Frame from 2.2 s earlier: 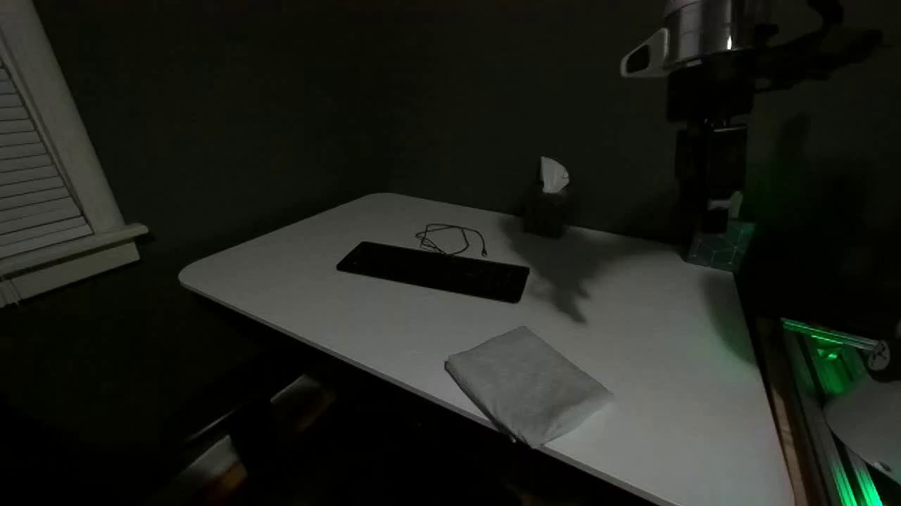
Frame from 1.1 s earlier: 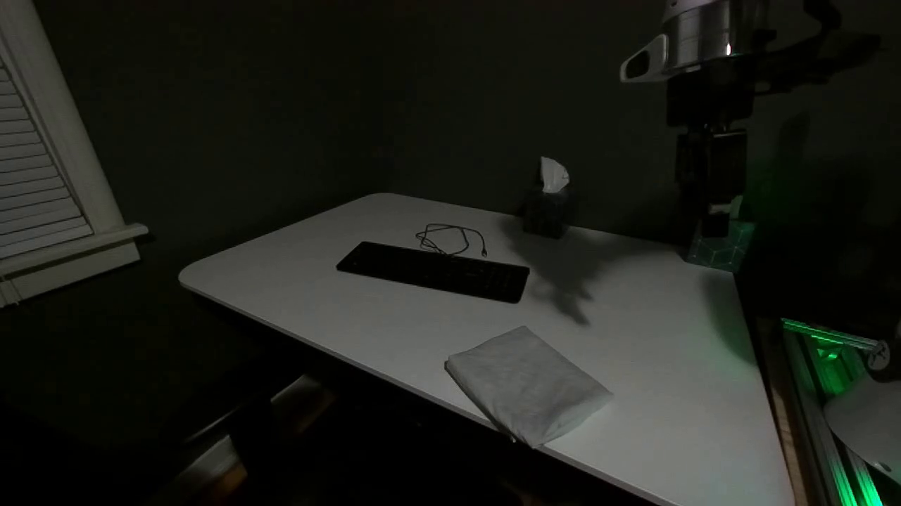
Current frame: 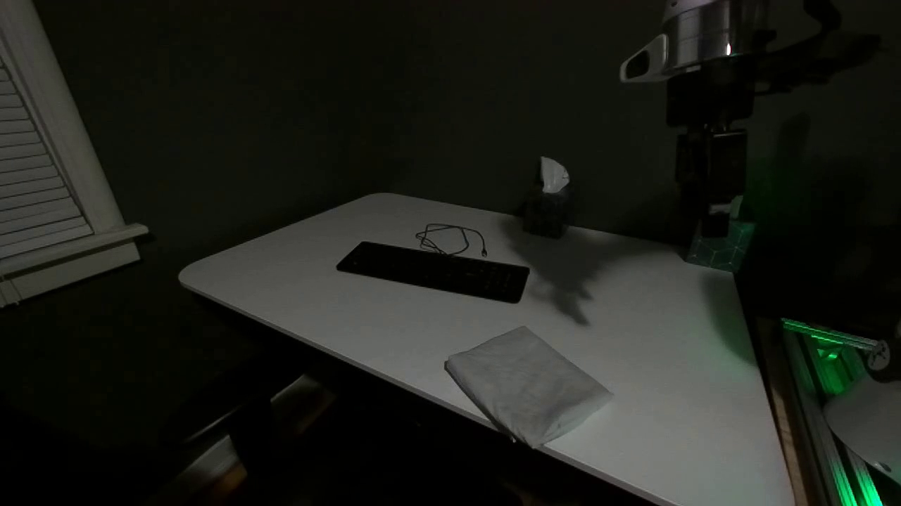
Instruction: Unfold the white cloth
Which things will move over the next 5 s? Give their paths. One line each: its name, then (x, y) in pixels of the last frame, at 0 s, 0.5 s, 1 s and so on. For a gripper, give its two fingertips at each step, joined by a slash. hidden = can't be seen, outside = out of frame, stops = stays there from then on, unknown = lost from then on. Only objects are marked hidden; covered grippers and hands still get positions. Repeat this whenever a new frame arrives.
gripper: (691, 221)/(712, 238) (670, 224)/(682, 239) (631, 258)/(613, 281) (624, 262)/(602, 288) (624, 265)/(599, 291) (620, 295)/(569, 320) (556, 298)/(500, 312) (526, 308)/(478, 335) (495, 317)/(451, 347) (483, 330)/(446, 357) (476, 343)/(447, 364)

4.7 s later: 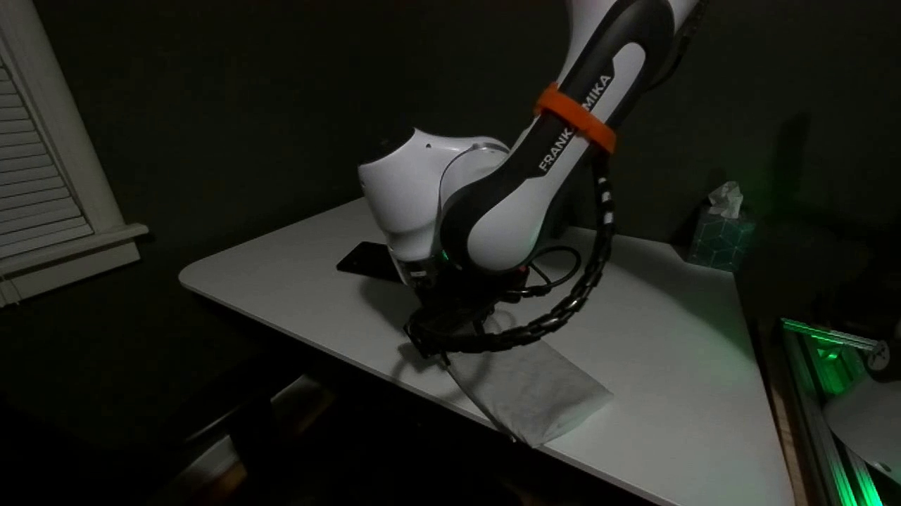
white cloth: (528, 385) (529, 385) (538, 386) (532, 368) (520, 344) (528, 327) (535, 322) (540, 325) (547, 331) (553, 338) (555, 339)
gripper: (480, 335)/(447, 360) (473, 347)/(450, 364) (472, 355)/(470, 356) (485, 310)/(484, 311) (523, 252)/(522, 253) (547, 235)/(546, 236) (557, 244)/(556, 245) (589, 261)/(588, 262) (608, 272)/(605, 279) (609, 262)/(588, 291) (594, 289)/(550, 321)

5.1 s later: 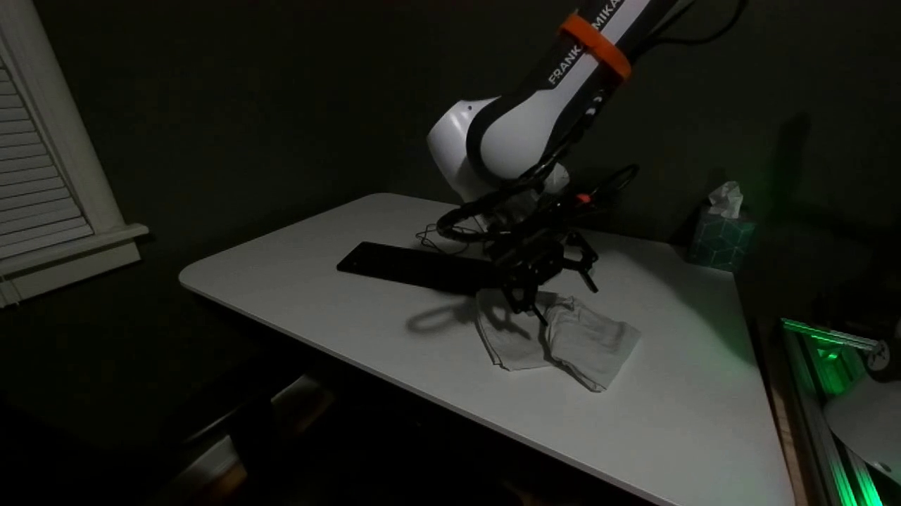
white cloth: (555, 339) (555, 339) (547, 341) (538, 343) (526, 340) (491, 306) (462, 279) (476, 298) (481, 311) stops
gripper: (592, 290)/(548, 321) (588, 292)/(542, 321) (578, 312)/(536, 330) (570, 329)/(554, 335) (540, 314)/(537, 315) (486, 252)/(482, 254) (485, 228)/(481, 229) (509, 238)/(490, 247) (518, 248)/(477, 267) (515, 284)/(473, 299) (508, 304)/(474, 314)

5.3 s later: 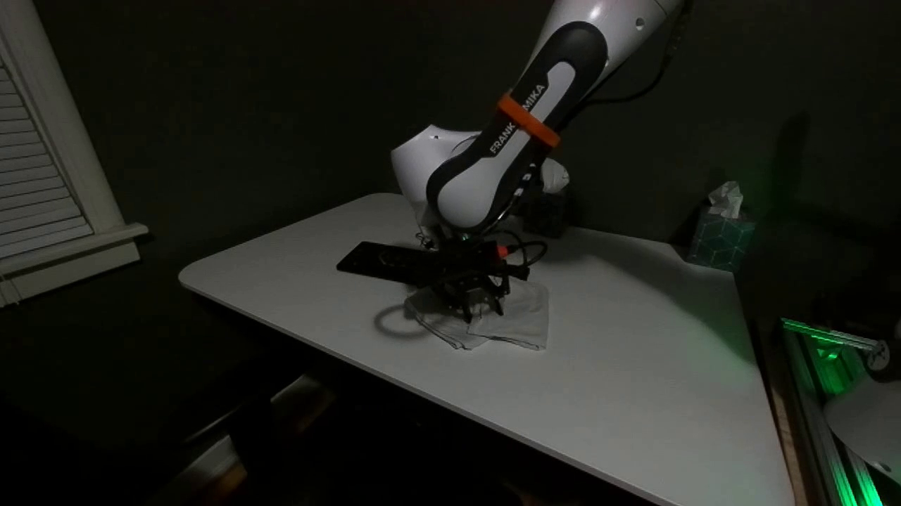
white cloth: (481, 312) (481, 312) (478, 313) (473, 309) (475, 307) (503, 316) (533, 325) stops
gripper: (501, 310)/(471, 318) (491, 314)/(483, 317) (487, 302)/(485, 303) (485, 288)/(483, 288) (524, 271)/(522, 271) (610, 296)/(608, 296) (645, 310)/(624, 317) (606, 284)/(556, 301) (576, 295)/(527, 306) (574, 307)/(529, 317) (562, 314)/(540, 319)

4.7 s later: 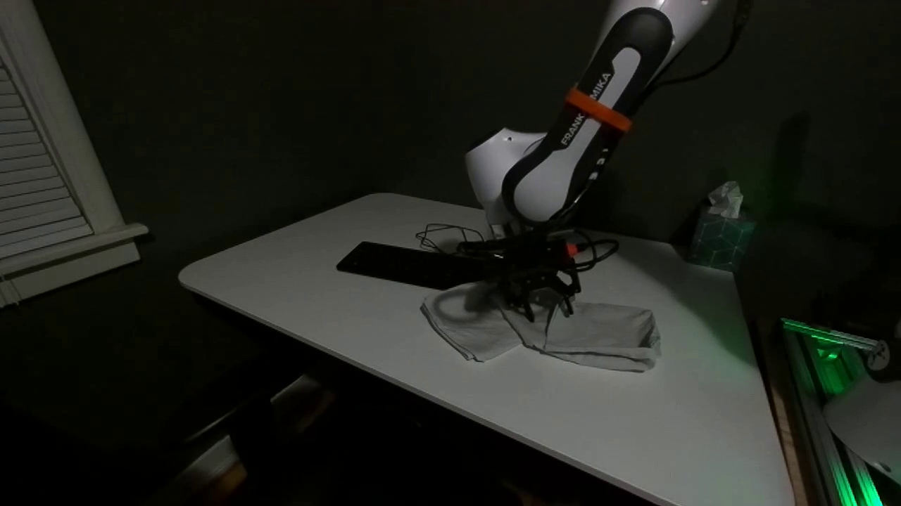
white cloth: (539, 327) (539, 327) (539, 326) (538, 296) (511, 246) (566, 180) (557, 183) (516, 236) (503, 297) (495, 324) (498, 319)
gripper: (570, 311)/(534, 318) (557, 317)/(546, 319) (561, 301)/(560, 301) (542, 228)/(541, 228) (535, 103)/(534, 103) outside outside (534, 66)/(533, 66) (557, 205)/(556, 205) (537, 260)/(537, 260) (531, 236)/(530, 236)

